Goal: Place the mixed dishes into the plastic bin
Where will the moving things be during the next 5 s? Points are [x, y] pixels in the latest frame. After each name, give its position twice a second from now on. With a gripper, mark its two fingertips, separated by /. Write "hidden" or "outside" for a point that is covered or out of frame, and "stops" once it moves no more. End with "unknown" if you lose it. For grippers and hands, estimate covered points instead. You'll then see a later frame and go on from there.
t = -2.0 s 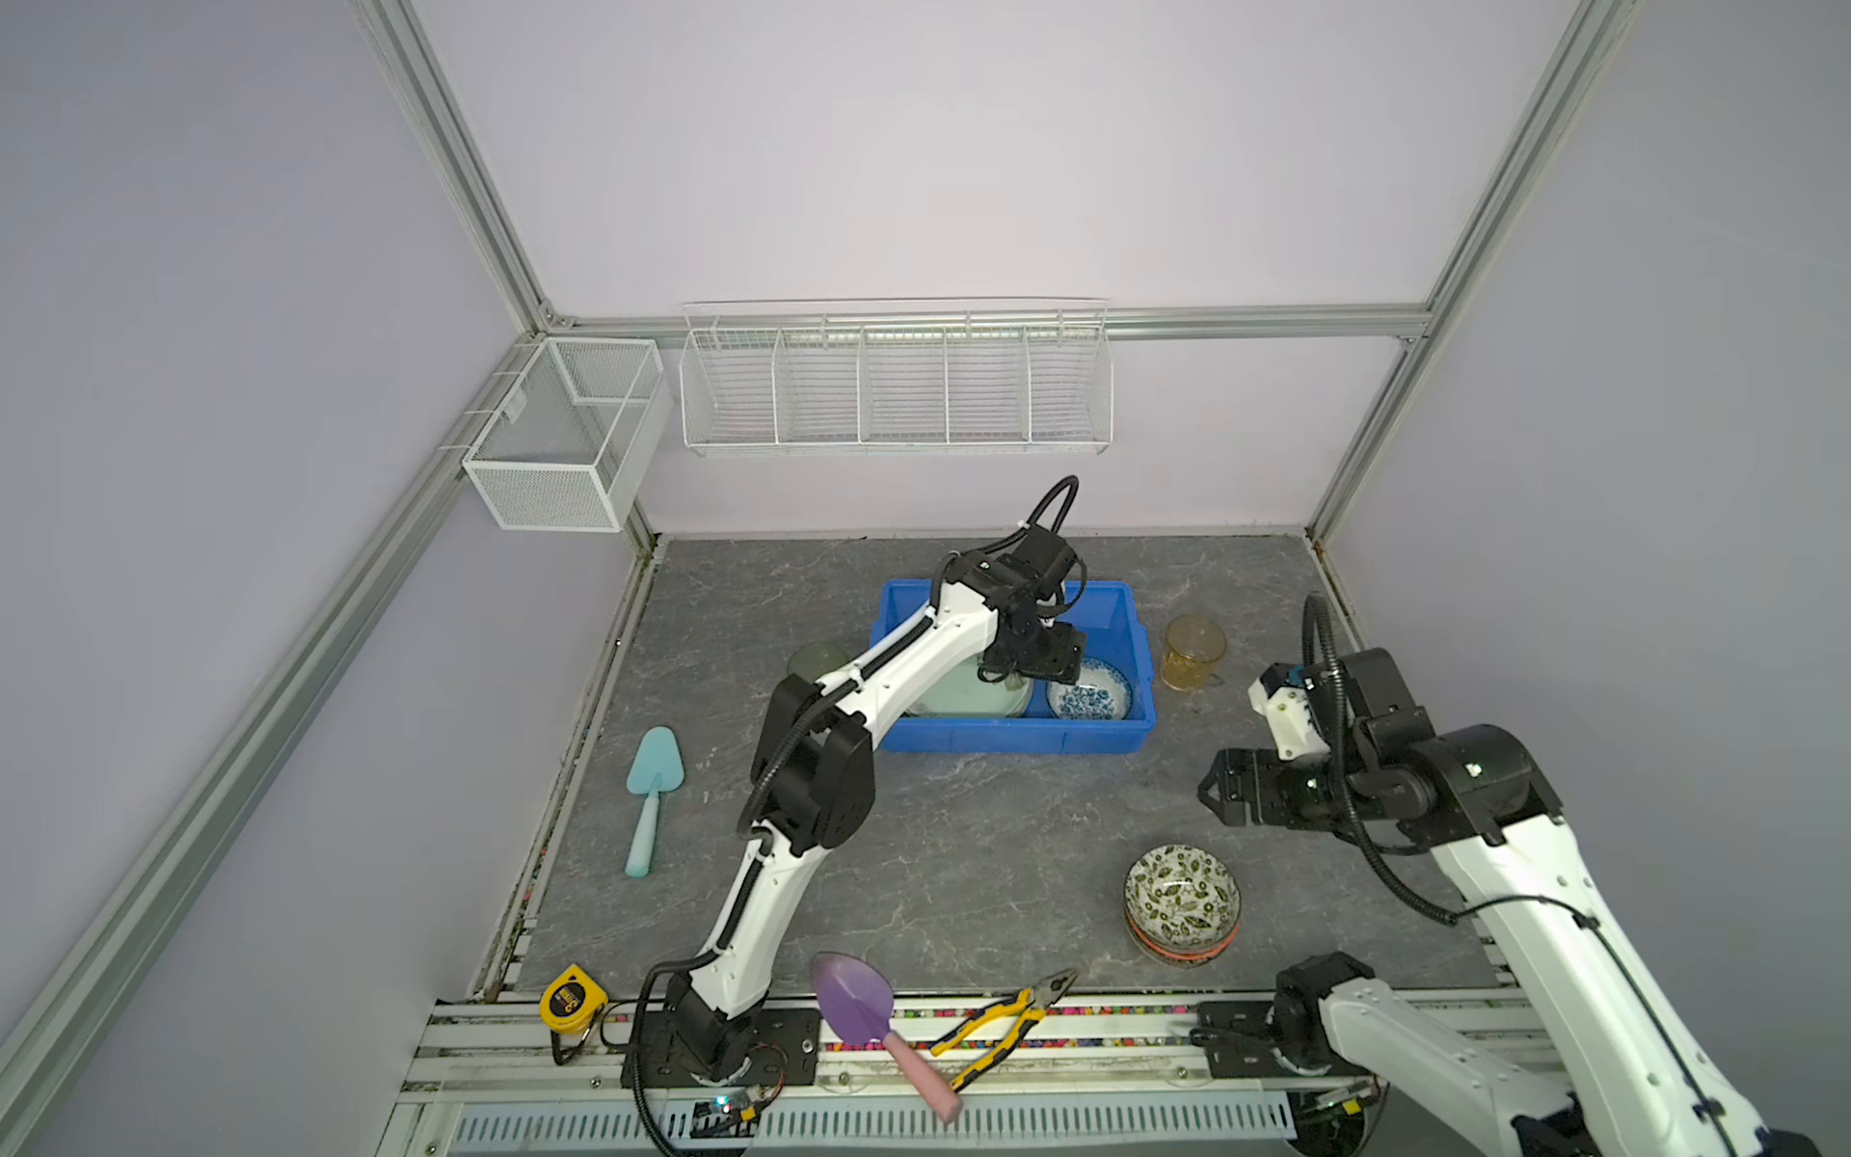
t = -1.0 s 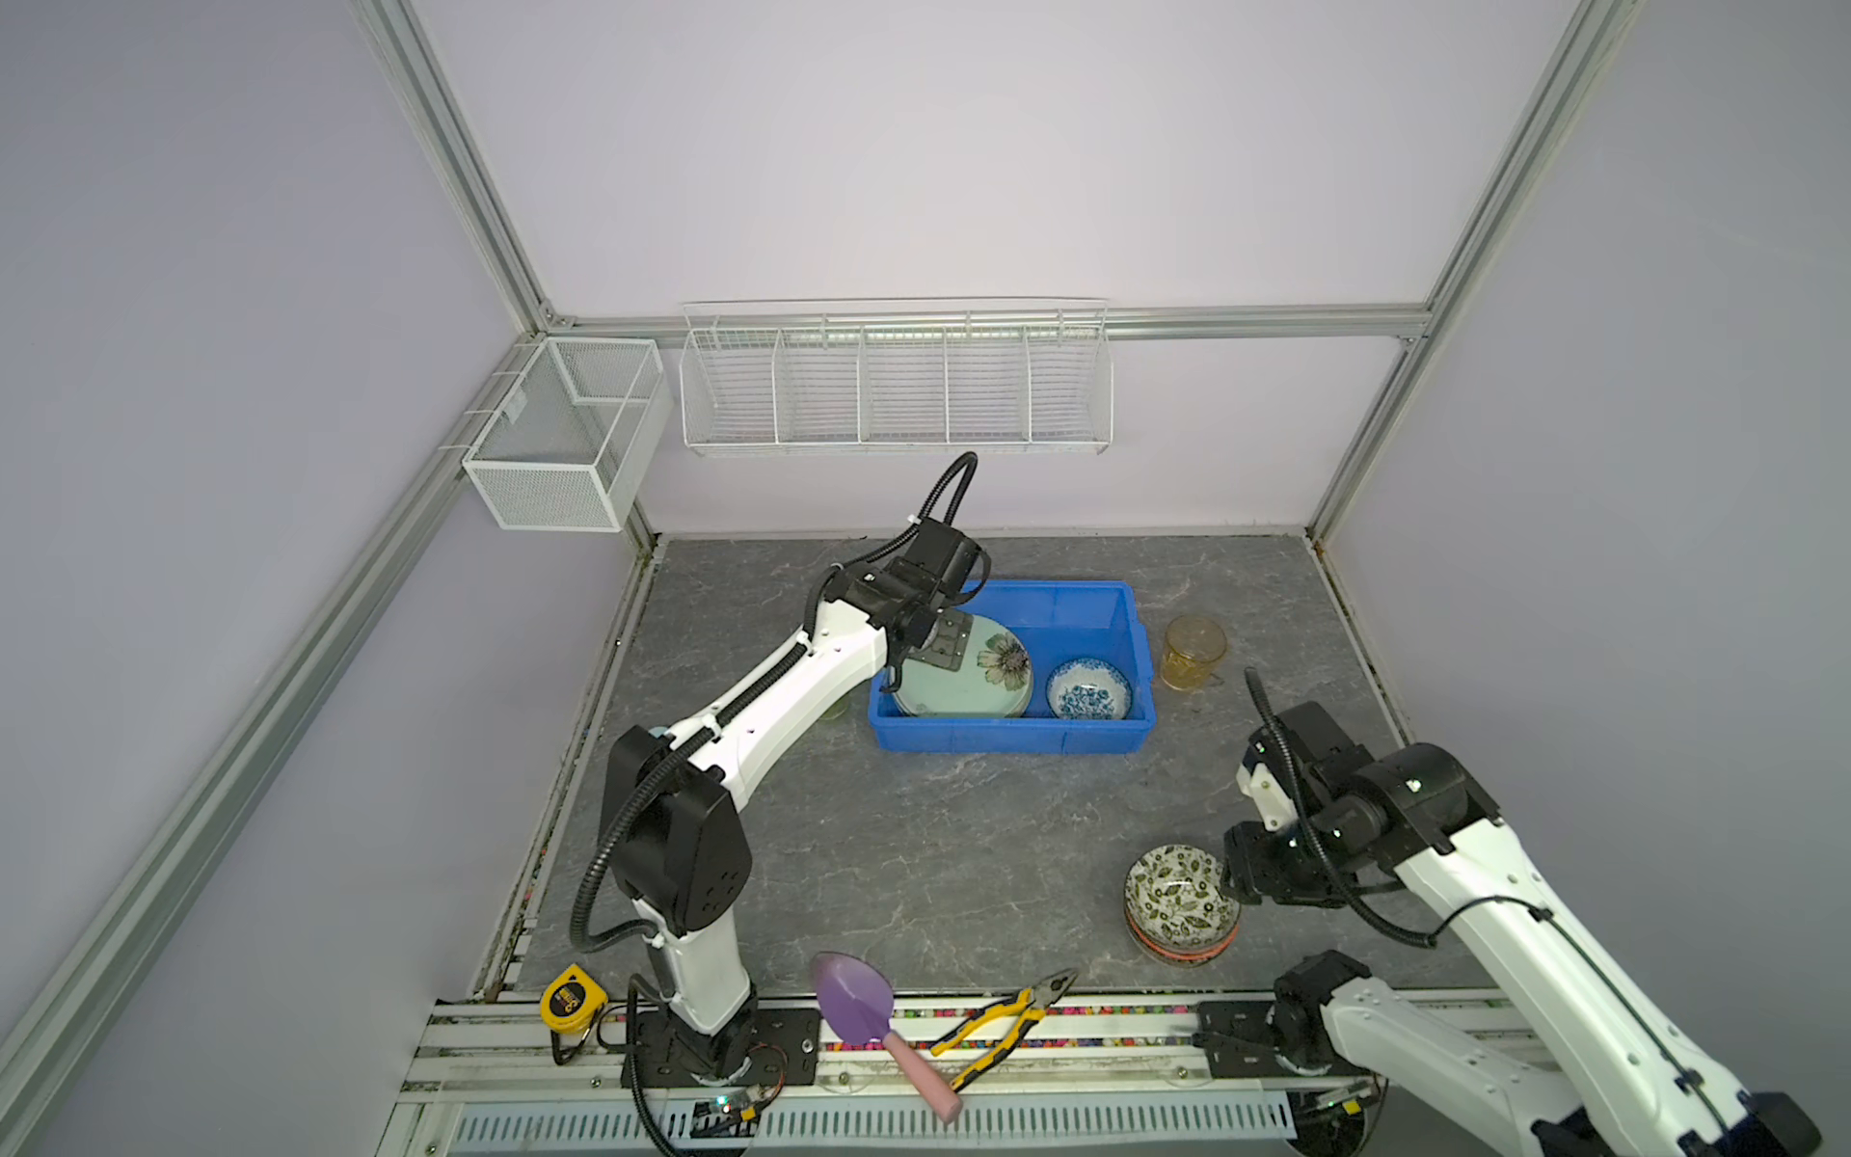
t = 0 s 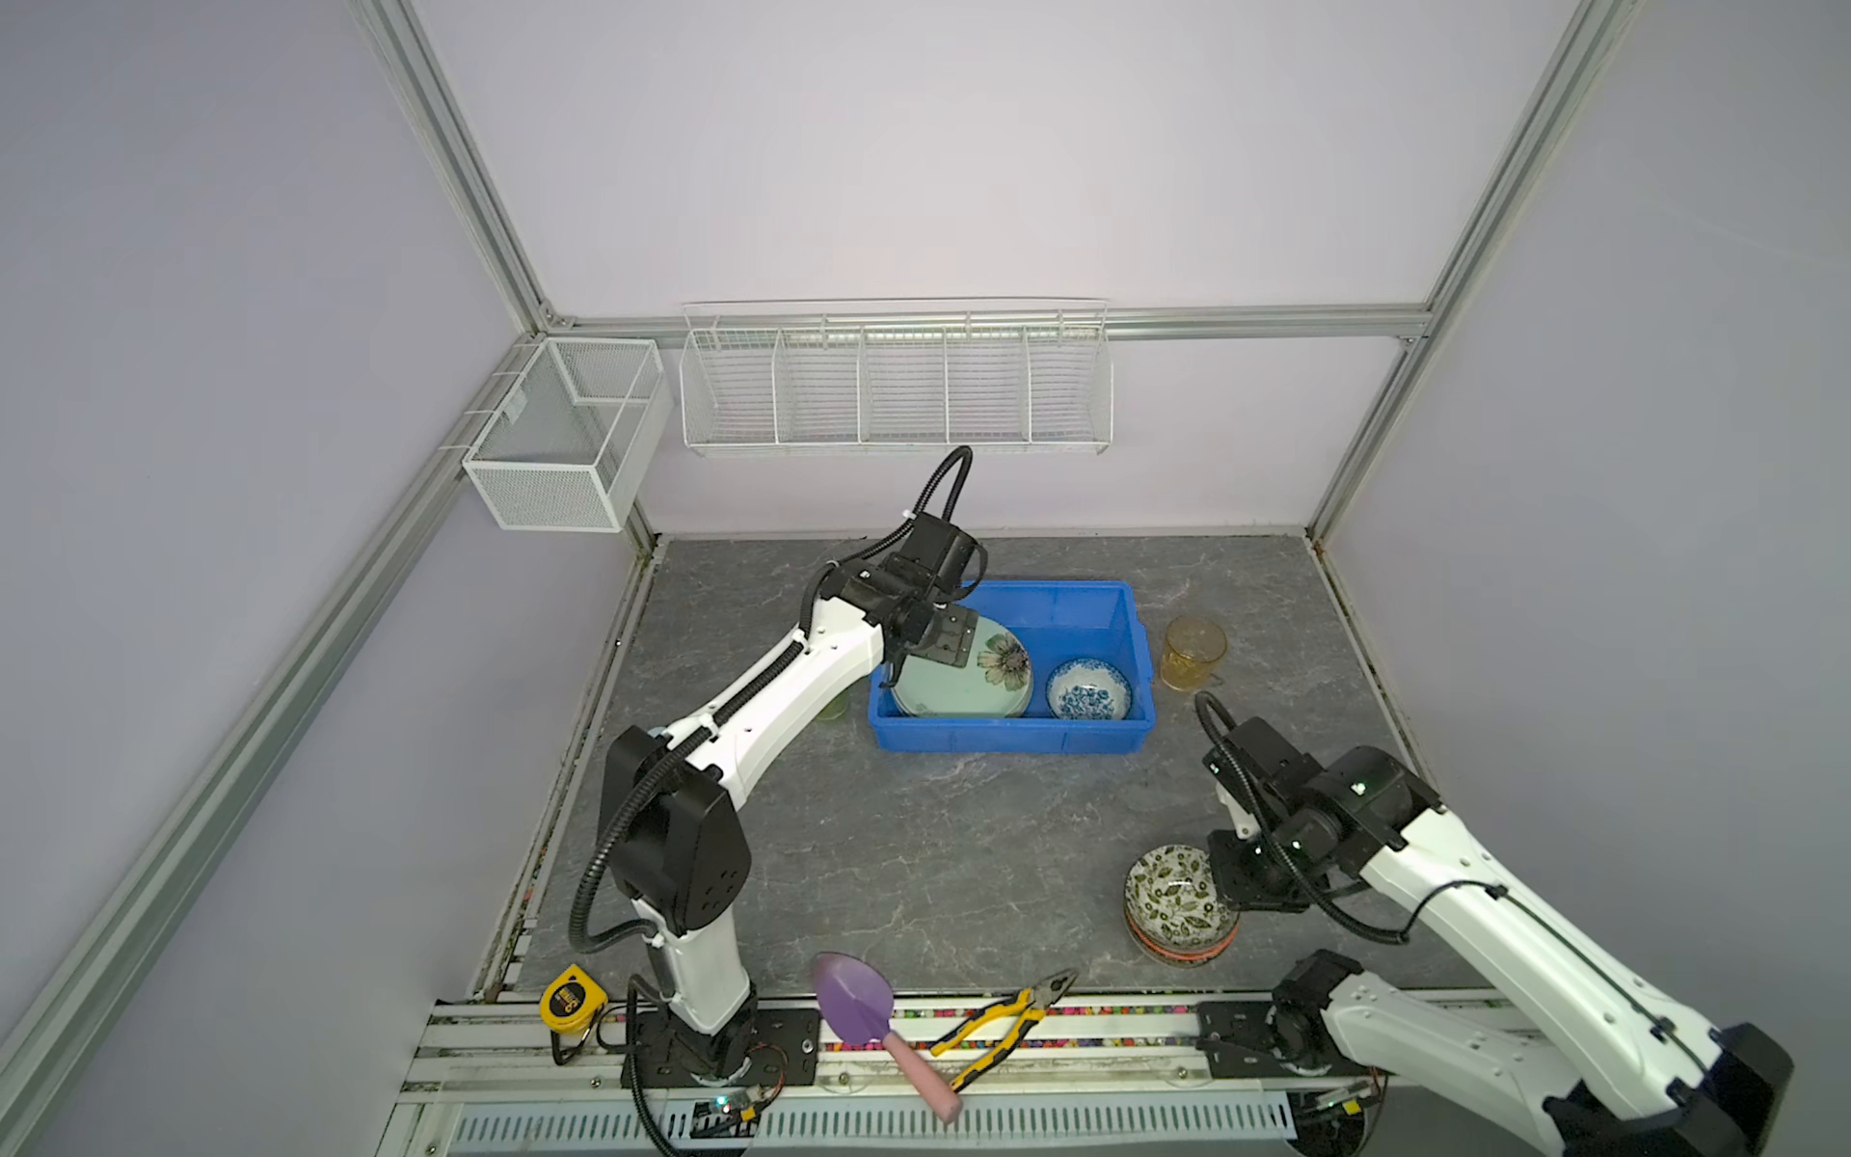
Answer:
black-and-white leaf-patterned bowl: [1180, 894] [1180, 894] [1177, 894] [1182, 882] [1185, 864] [1175, 838] [1150, 805] [1134, 787] [1129, 783] stops
left gripper: [966, 665]/[978, 613] [980, 657]/[991, 605] [986, 665]/[998, 613] [1002, 670]/[1014, 618] [1032, 686]/[1043, 636] [1067, 723]/[1082, 676] [1086, 758]/[1104, 711] [1093, 774]/[1107, 737] [1091, 774]/[1098, 753] stops
right gripper: [1212, 882]/[1226, 905] [1209, 885]/[1218, 900] [1209, 885]/[1218, 897] [1216, 876]/[1224, 890] [1224, 859]/[1230, 873] [1212, 826]/[1217, 840] [1185, 791]/[1191, 805] [1170, 772]/[1176, 787] [1167, 768]/[1173, 783] [1160, 756]/[1171, 784] [1166, 751]/[1183, 782]

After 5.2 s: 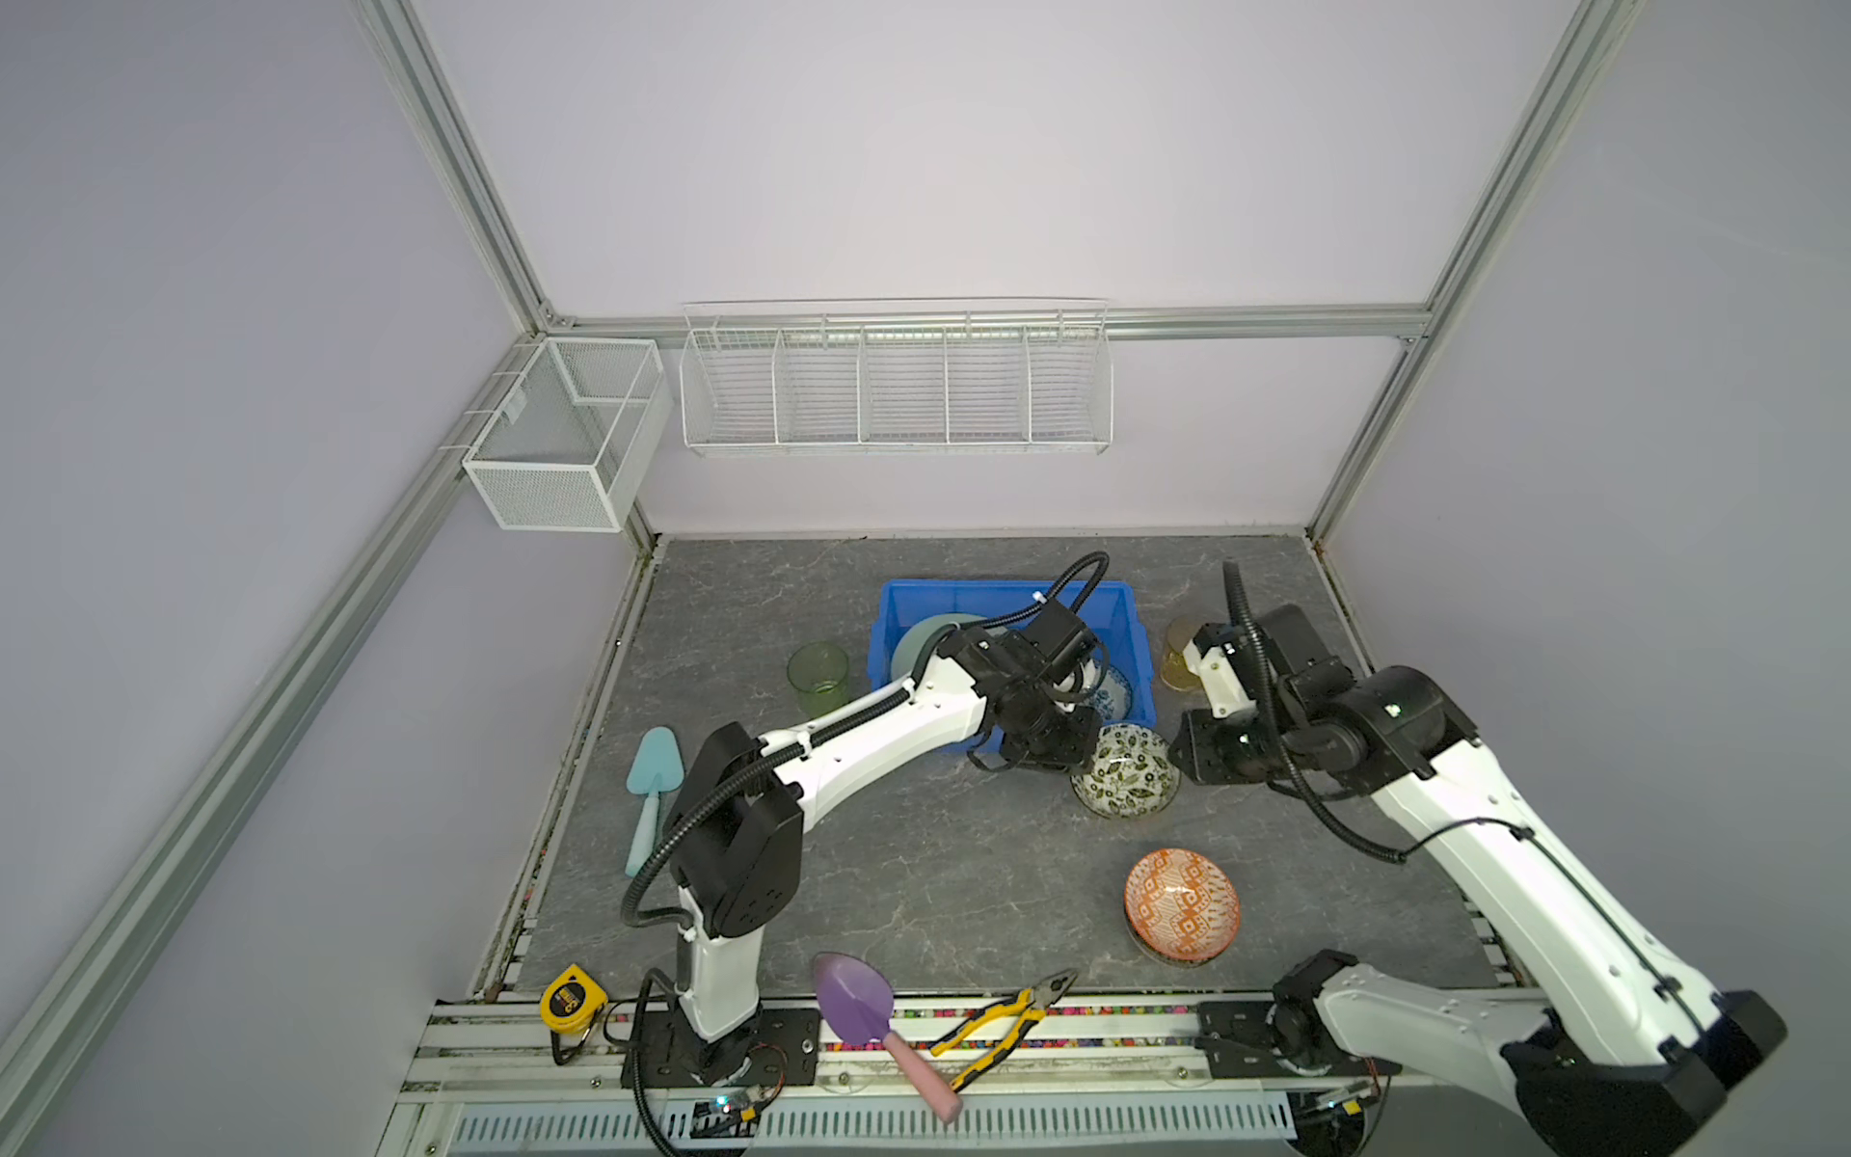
black-and-white leaf-patterned bowl: [1125, 769] [1102, 694] [1100, 677] [1090, 677] stops
left gripper: [1087, 764]/[1093, 752] [1067, 688]/[1070, 674] [1072, 668]/[1078, 654] [1065, 668]/[1071, 654] [1061, 669]/[1067, 655] [1065, 672]/[1071, 652] [1075, 677]/[1084, 640] [1075, 674]/[1085, 627] [1064, 667]/[1076, 615] [1064, 678]/[1074, 626] [1064, 686]/[1073, 633]
right gripper: [1168, 749]/[1189, 781] [1168, 775]/[1209, 813] [1176, 807]/[1225, 853] [1183, 811]/[1226, 854] [1183, 806]/[1219, 848] [1181, 803]/[1215, 844] [1183, 801]/[1215, 842] [1190, 831]/[1218, 866] [1201, 872]/[1223, 898] [1206, 885]/[1223, 906] [1209, 896]/[1223, 911]

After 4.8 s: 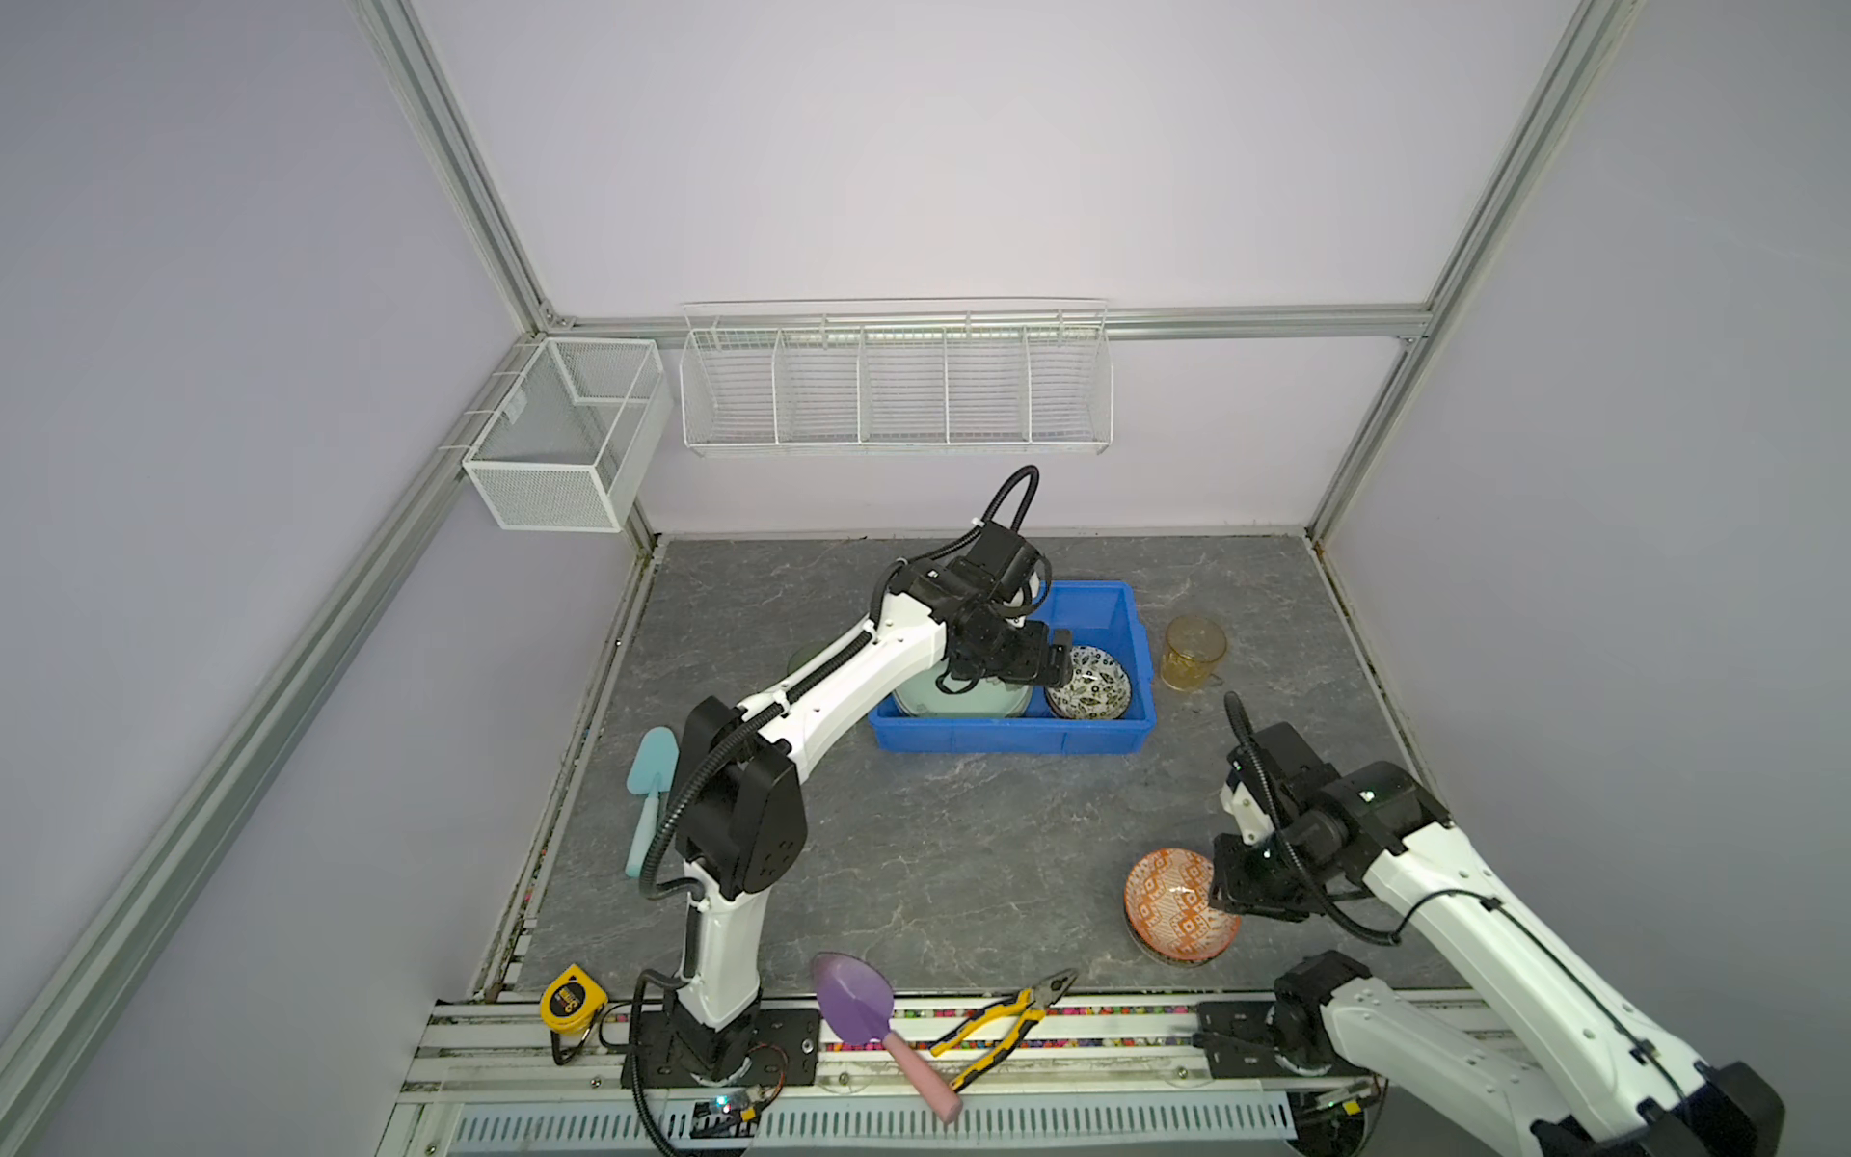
orange patterned bowl: [1180, 902] [1180, 902] [1178, 902] [1179, 902] [1180, 885] [1175, 854] [1168, 827] [1168, 819] [1166, 813] [1163, 819] [1119, 698]
left gripper: [1064, 686]/[1073, 633] [1063, 687]/[1071, 635] [1060, 692]/[1068, 642] [1061, 690]/[1069, 639] [1081, 715]/[1093, 665] [1111, 776]/[1126, 730] [1131, 813]/[1145, 775] [1128, 813]/[1137, 787] [1125, 810]/[1131, 795] [1122, 810]/[1128, 795] [1086, 694]/[1092, 680]
right gripper: [1209, 894]/[1223, 911] [1212, 897]/[1222, 909] [1215, 897]/[1221, 908] [1217, 897]/[1223, 908] [1221, 879]/[1227, 893] [1220, 848]/[1226, 863] [1212, 821]/[1218, 836] [1209, 810]/[1215, 824] [1206, 804]/[1215, 821] [1197, 795]/[1218, 824] [1195, 786]/[1222, 824]

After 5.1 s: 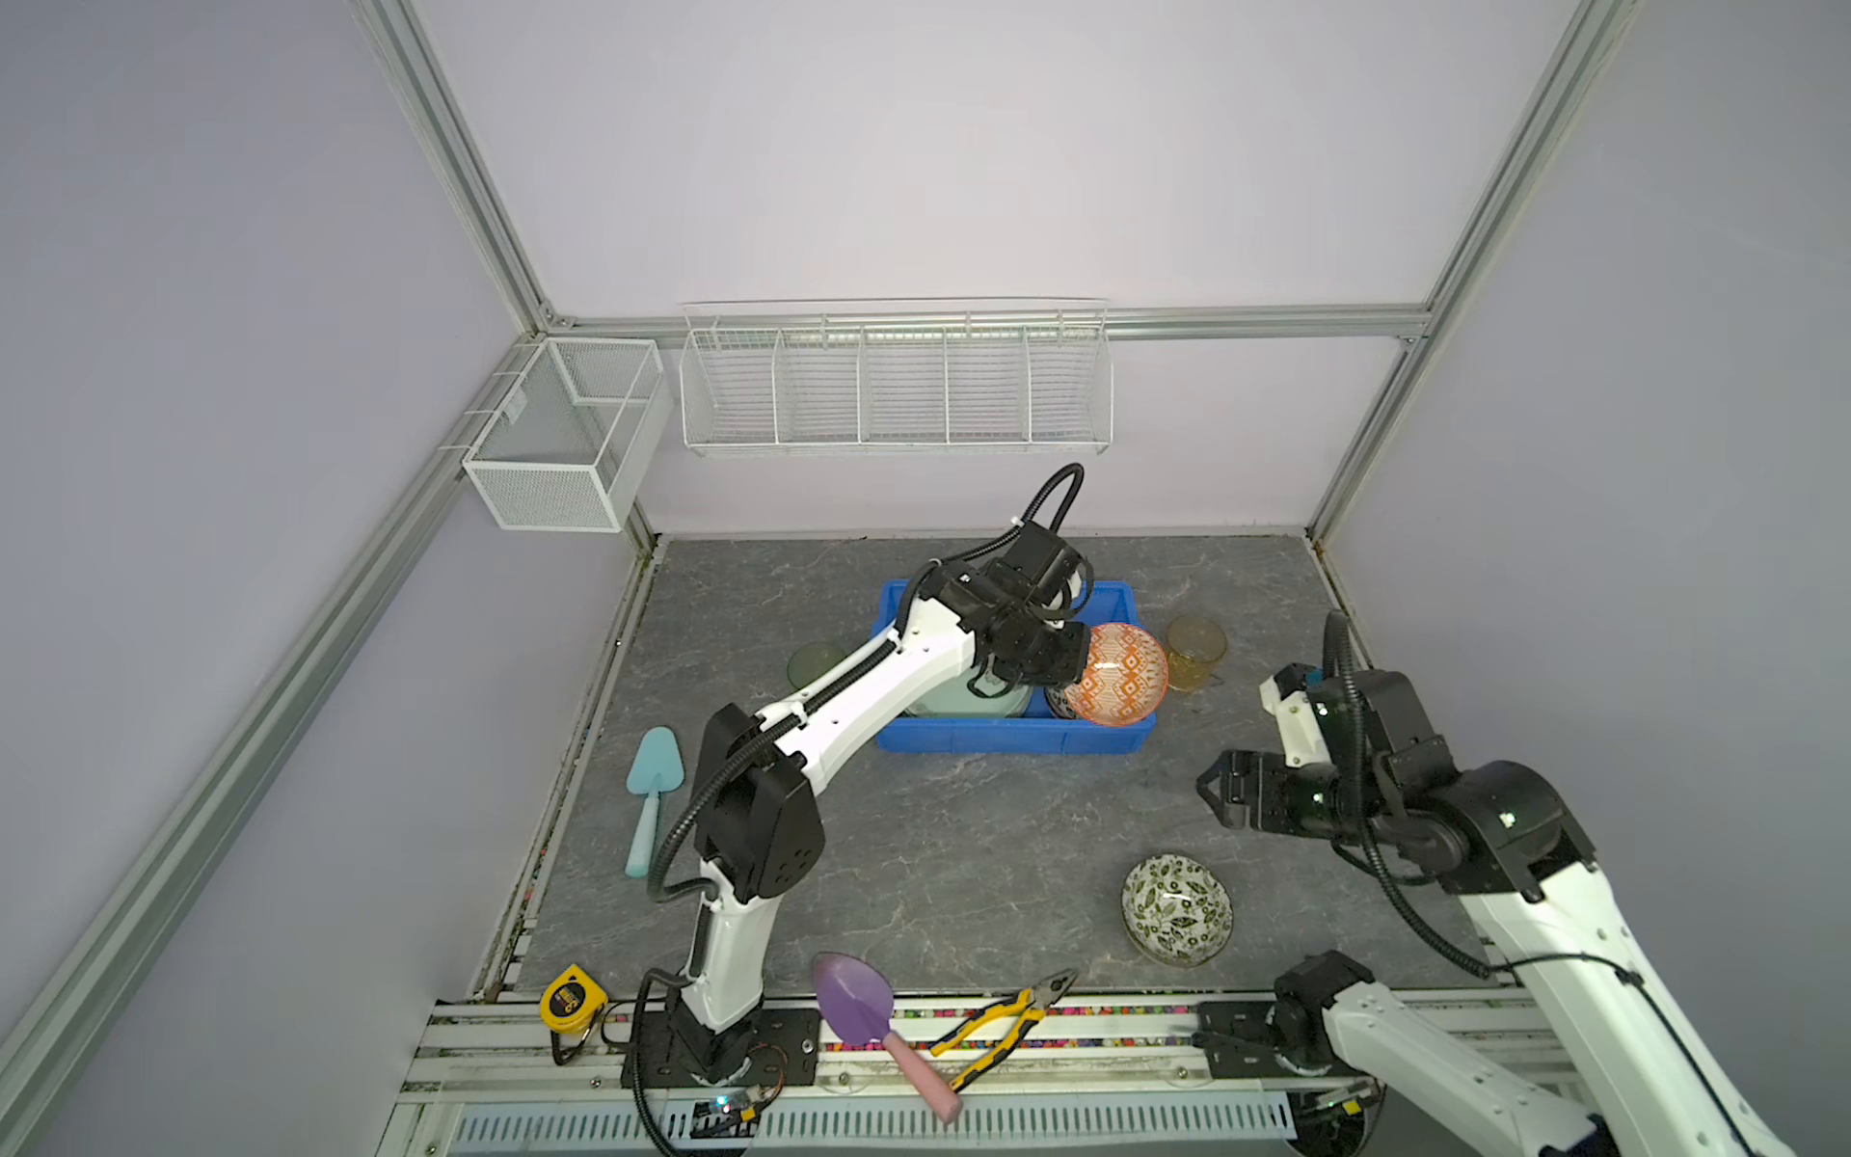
left gripper: [1079, 671]/[1085, 657] [1074, 667]/[1080, 652] [1070, 662]/[1076, 648] [1071, 667]/[1078, 648] [1077, 675]/[1086, 638] [1081, 675]/[1090, 631] [1079, 668]/[1087, 616] [1064, 691]/[1075, 645] stops
right gripper: [1194, 784]/[1223, 824] [1199, 787]/[1226, 827] [1203, 790]/[1229, 830] [1203, 790]/[1229, 830] [1200, 793]/[1226, 831] [1199, 803]/[1225, 839] [1194, 842]/[1218, 871] [1203, 873]/[1222, 900] [1209, 888]/[1223, 911] stops

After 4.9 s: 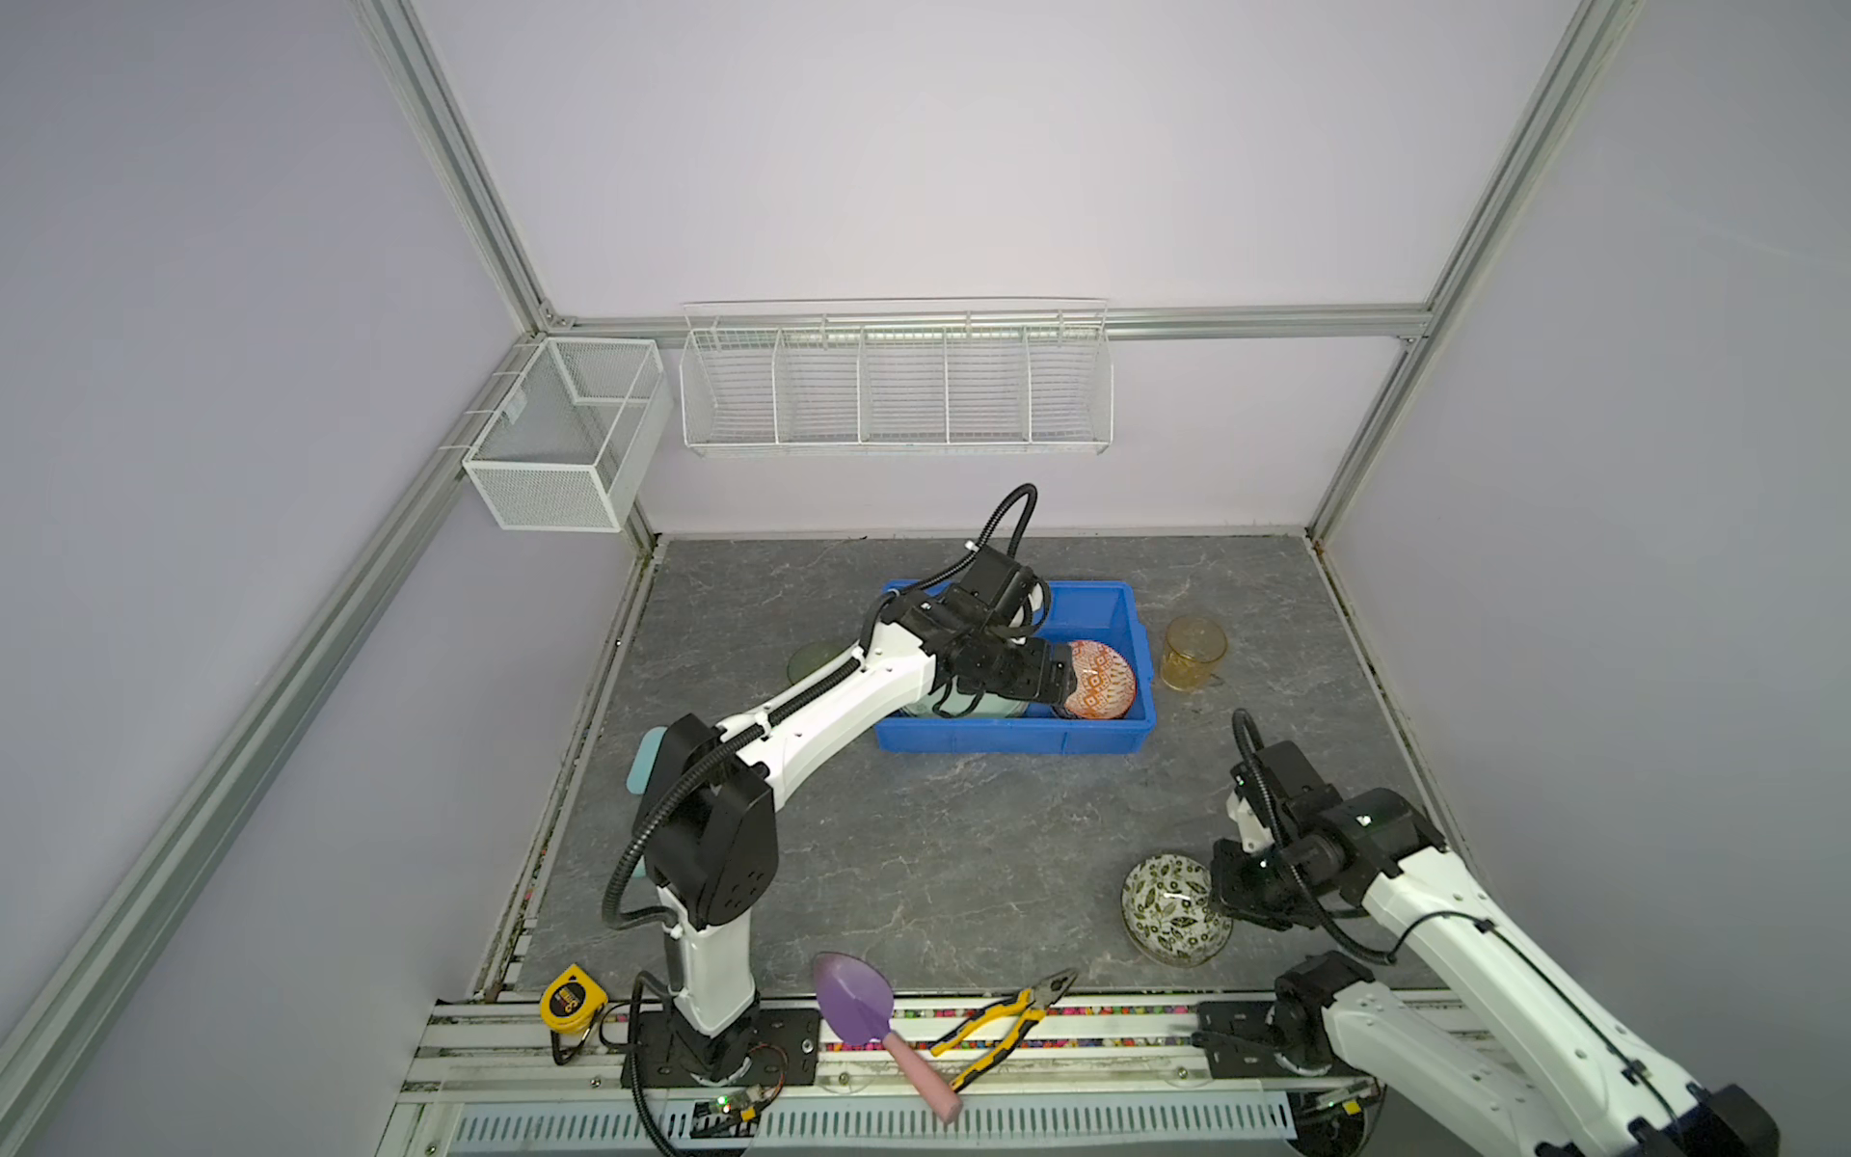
black-and-white leaf-patterned bowl: [1177, 908] [1174, 905] [1171, 897] [1171, 871] [1171, 845] [1168, 830] [1166, 828] [1164, 824] [1159, 818] [1148, 784] [1110, 700]
left gripper: [1064, 703]/[1076, 659] [1061, 706]/[1073, 659] [1061, 706]/[1073, 659] [1076, 743]/[1087, 694] [1125, 810]/[1139, 764] [1137, 821]/[1148, 781] [1132, 819]/[1144, 786] [1127, 815]/[1135, 792] [1122, 811]/[1127, 795] [1114, 780]/[1119, 766] [1082, 695]/[1087, 680]
right gripper: [1215, 900]/[1221, 911] [1215, 900]/[1221, 911] [1215, 897]/[1221, 908] [1218, 876]/[1223, 888] [1218, 850]/[1223, 862] [1218, 836]/[1223, 850] [1213, 831]/[1219, 846] [1210, 827]/[1216, 841] [1204, 816]/[1215, 837] [1191, 789]/[1217, 823] [1195, 793]/[1225, 832]

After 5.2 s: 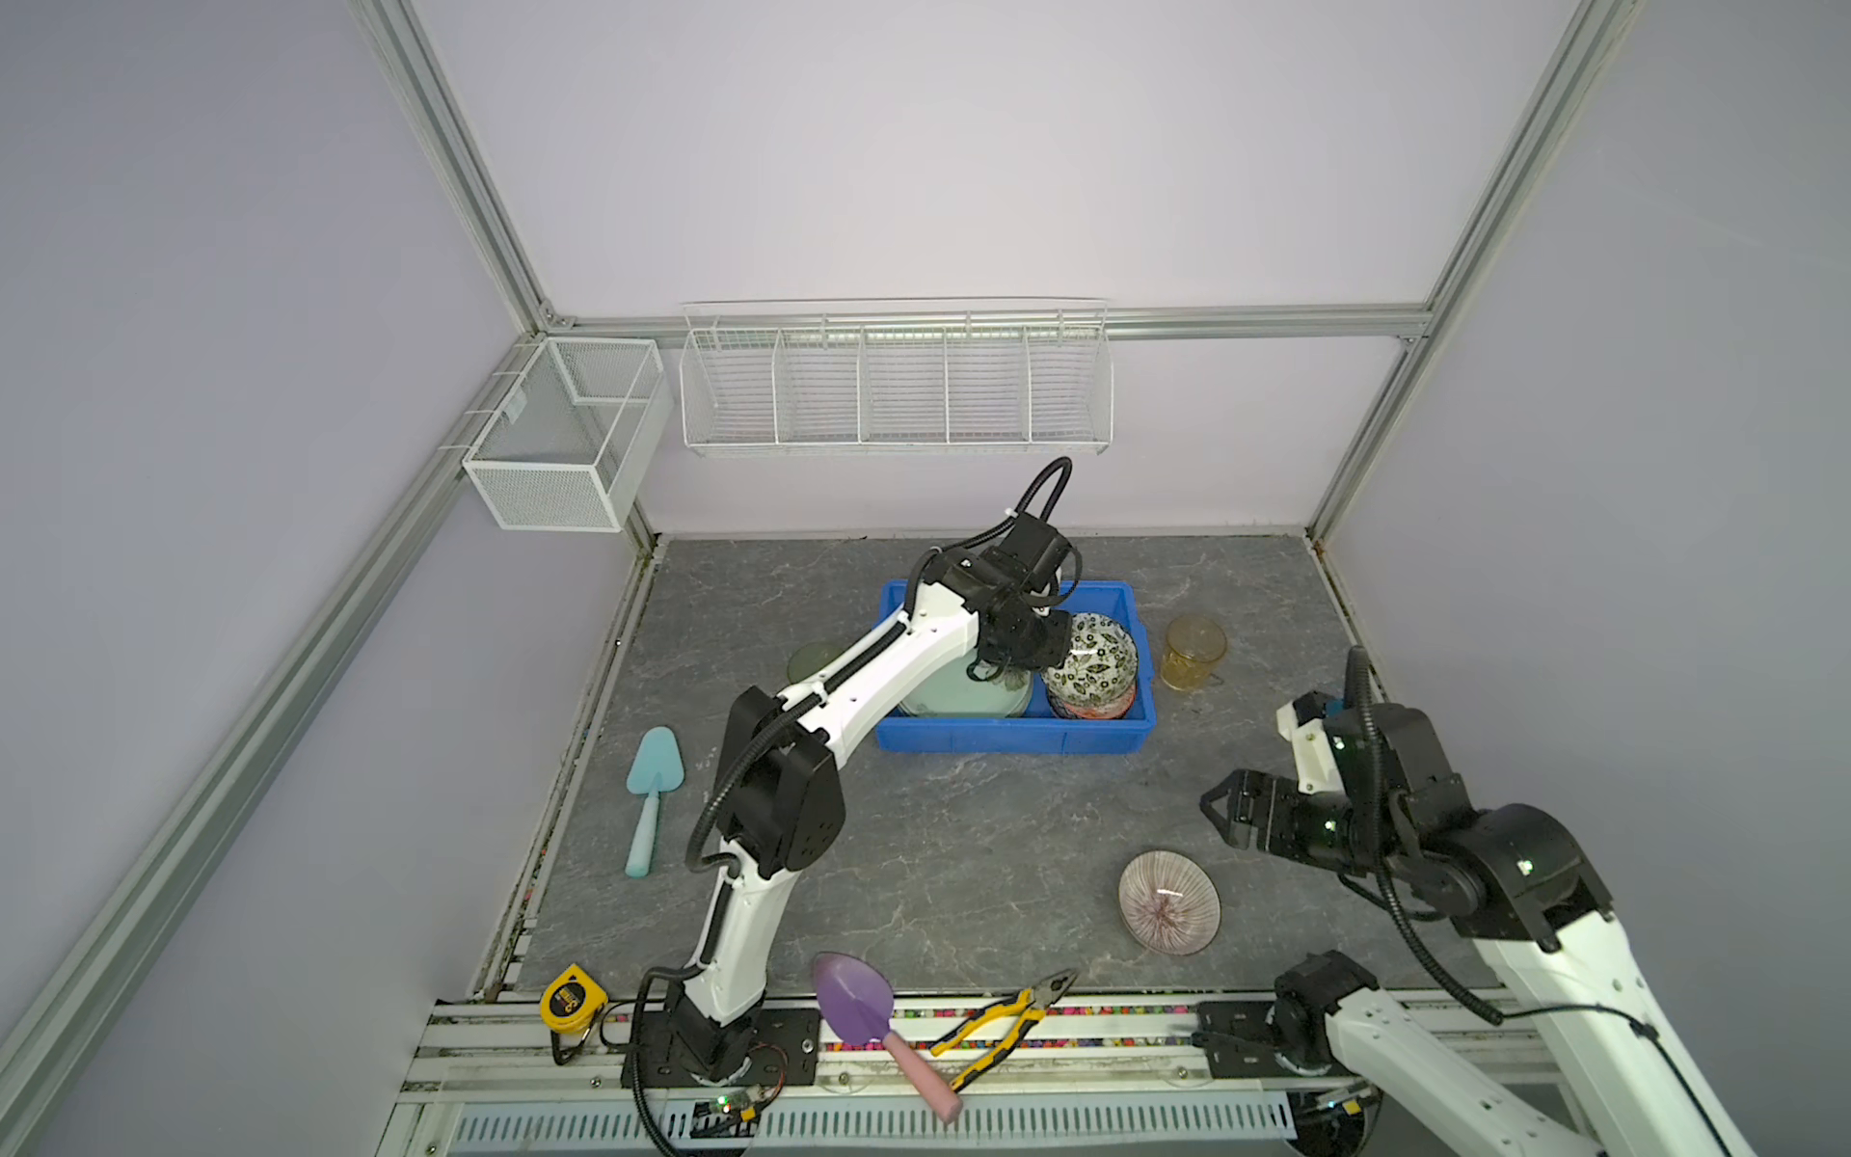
pink ribbed bowl: [1168, 902] [1168, 902] [1168, 902] [1168, 902] [1168, 902] [1168, 902] [1168, 902] [1168, 902] [1160, 900] [1151, 879] [1148, 868]
left gripper: [1064, 654]/[1070, 639] [1070, 662]/[1076, 647] [1070, 667]/[1078, 646] [1079, 677]/[1088, 638] [1086, 673]/[1097, 622] [1071, 675]/[1082, 622] [1057, 686]/[1069, 635] [1050, 691]/[1061, 642] [1047, 688]/[1059, 639] [1044, 686]/[1056, 633] [1027, 746]/[1038, 697]
right gripper: [1200, 801]/[1229, 842] [1203, 801]/[1232, 844] [1198, 808]/[1225, 847] [1195, 817]/[1221, 852] [1185, 839]/[1209, 869] [1171, 863]/[1196, 885] [1172, 878]/[1195, 897] [1183, 891]/[1200, 908] [1186, 894]/[1194, 905] [1183, 888]/[1192, 900] [1180, 874]/[1189, 885]

